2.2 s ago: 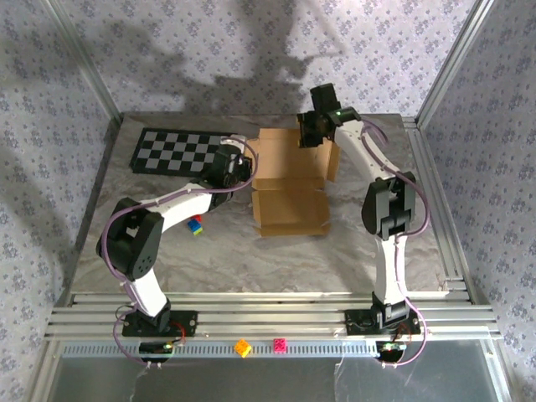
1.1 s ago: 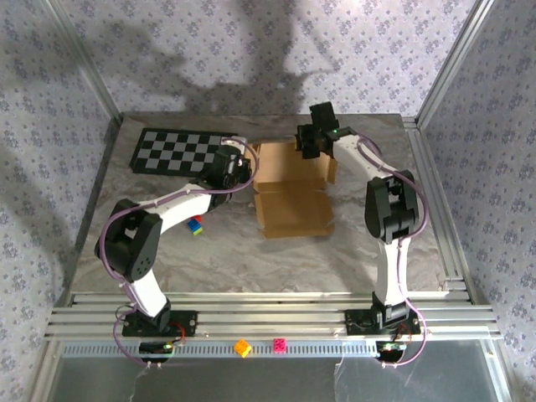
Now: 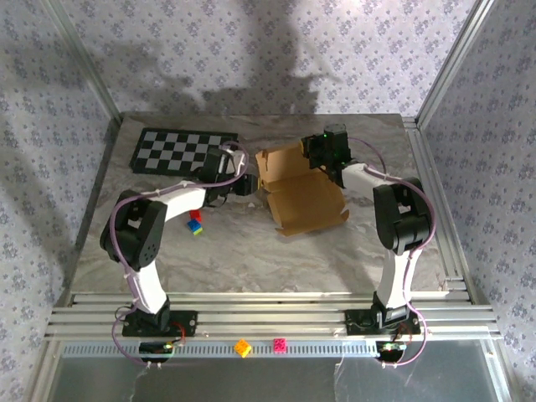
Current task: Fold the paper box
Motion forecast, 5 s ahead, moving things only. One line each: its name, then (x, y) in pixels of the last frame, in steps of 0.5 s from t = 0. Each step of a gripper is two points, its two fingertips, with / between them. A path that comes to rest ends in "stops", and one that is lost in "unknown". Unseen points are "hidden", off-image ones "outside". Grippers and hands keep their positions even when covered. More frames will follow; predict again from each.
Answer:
brown cardboard box: (301, 189) (305, 189) (307, 189) (305, 187) (303, 185) (300, 184) (297, 185) (293, 185) (287, 184) (286, 178) (286, 178)
robot's left gripper: (247, 181)/(257, 182) (257, 175)/(266, 177) (262, 172)/(273, 174) (266, 169)/(275, 170) (263, 169)/(269, 169) (263, 166)/(268, 166) (262, 164)/(263, 164) (256, 163)/(256, 162) (253, 162)/(253, 162) stops
robot's right gripper: (302, 142)/(302, 142) (303, 142)/(303, 142) (303, 142)/(303, 142) (303, 142)/(303, 142) (301, 142)/(301, 142) (302, 142)/(302, 142) (301, 143)/(301, 144) (298, 147)/(298, 149) (299, 146)/(299, 153) (290, 140)/(291, 150) (284, 140)/(284, 140)

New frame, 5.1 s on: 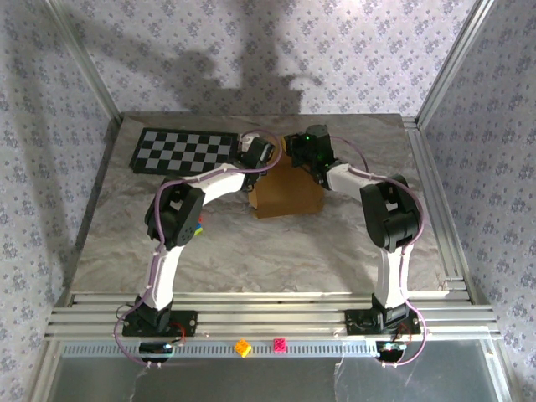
brown cardboard box: (286, 178) (286, 177) (283, 178) (284, 172) (289, 169) (292, 178) (293, 180) (294, 177) (294, 171) (287, 151) (290, 151)
robot's left gripper: (247, 161)/(251, 161) (241, 160)/(251, 159) (248, 158)/(249, 158) (247, 152)/(248, 152) (250, 149)/(251, 149) (254, 152)/(255, 152) (256, 152)/(256, 152) (256, 150)/(257, 150) (253, 145)/(253, 145) (245, 139)/(246, 139) (248, 143)/(249, 143)
robot's right gripper: (284, 140)/(284, 140) (284, 141)/(284, 141) (285, 144)/(286, 150) (357, 110)/(364, 124) (336, 116)/(344, 126) (317, 126)/(325, 136) (319, 127)/(326, 136) (319, 128)/(319, 128) (319, 115)/(328, 130) (344, 146)/(348, 155) (330, 136)/(334, 147)

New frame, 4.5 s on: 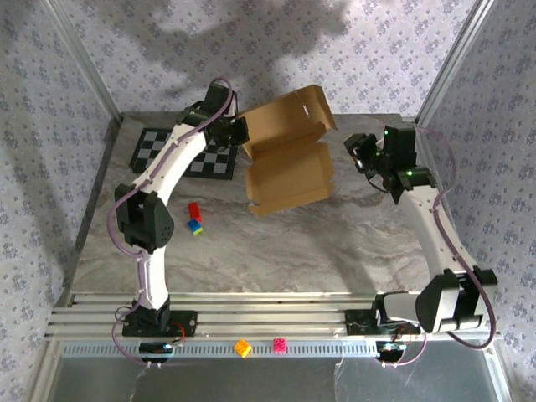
brown cardboard box: (287, 151) (290, 151) (290, 151) (289, 152) (288, 155) (284, 162) (283, 162) (282, 165) (284, 163) (288, 163) (284, 168)
robot's left gripper: (244, 139)/(245, 139) (248, 143)/(249, 143) (248, 143)/(249, 142) (246, 142)/(247, 142) (245, 141)/(245, 141) (244, 149)/(245, 149) stops
robot's right gripper: (346, 143)/(351, 151) (331, 137)/(335, 149) (318, 130)/(322, 140) (315, 136)/(315, 136) (317, 117)/(329, 125) (340, 95)/(343, 100) (331, 107)/(338, 112) (317, 126)/(331, 123) (324, 125)/(324, 125) (323, 121)/(323, 121) (301, 118)/(329, 108)

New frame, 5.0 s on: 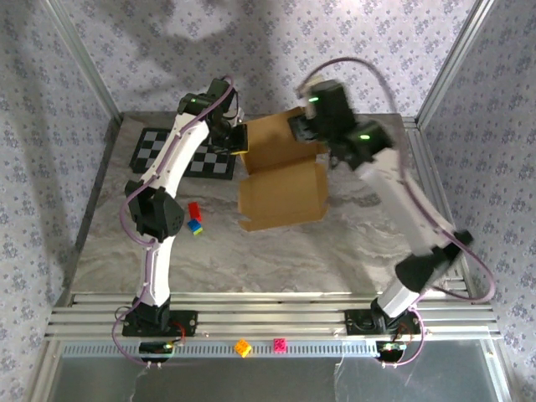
robot's right gripper: (298, 120)/(325, 109) (329, 119)/(337, 126) (323, 122)/(327, 129) (310, 127)/(316, 130) (302, 137)/(312, 137) (302, 139)/(311, 137) (312, 134)/(312, 134) (315, 126)/(315, 126) (316, 121)/(317, 121) (315, 126)/(328, 121) (315, 131)/(329, 127)

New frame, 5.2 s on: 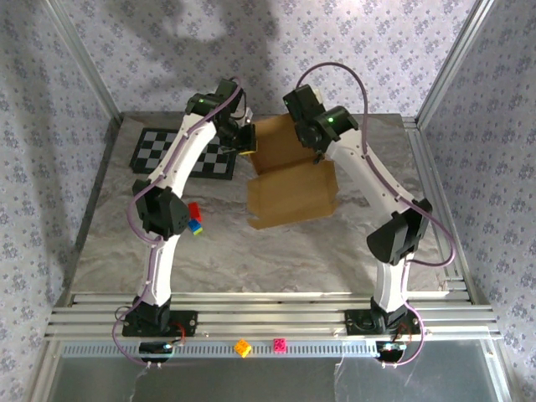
brown cardboard box: (291, 170) (290, 172) (287, 175) (286, 177) (291, 173) (311, 159) (308, 167) (305, 171) (304, 170) (303, 171) (301, 174)
robot's left gripper: (251, 152)/(252, 151) (249, 152)/(250, 152) (245, 155)/(246, 154) (240, 156)/(253, 152) (237, 138)/(249, 132) (229, 138)/(246, 127) (244, 160)/(267, 151) (253, 201)/(276, 198) (253, 149)/(277, 139) (267, 157)/(283, 157) (274, 155)/(274, 155)
robot's right gripper: (317, 131)/(326, 128) (316, 131)/(317, 131) (312, 136)/(313, 135) (319, 143)/(319, 143) (336, 164)/(336, 164) (344, 184)/(344, 184) (330, 200)/(330, 200) (322, 207)/(322, 207) (318, 208)/(318, 208) stops

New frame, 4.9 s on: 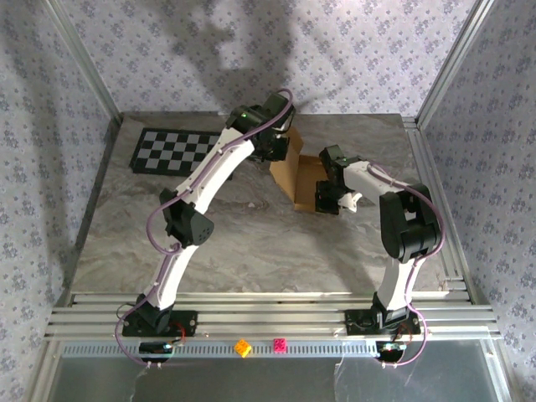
brown cardboard box: (302, 172) (297, 183) (292, 194) (289, 192) (287, 190) (289, 190) (291, 190) (292, 190) (292, 189) (290, 187) (286, 185)
robot's left gripper: (274, 156)/(274, 156) (276, 156)/(276, 156) (267, 159)/(267, 159) (266, 161)/(266, 161) (270, 158)/(270, 158) (271, 158)/(271, 158) (243, 132)/(264, 146) (237, 176)/(254, 186) (250, 178)/(259, 182) (256, 176)/(256, 176) (254, 155)/(255, 155)
robot's right gripper: (317, 209)/(317, 209) (314, 185)/(318, 204) (338, 161)/(354, 167) (317, 174)/(330, 165) (314, 160)/(326, 150) (315, 160)/(316, 159) (319, 160)/(319, 160) (322, 159)/(322, 159) (321, 161)/(321, 161) (319, 157)/(319, 156) (315, 155)/(315, 155)

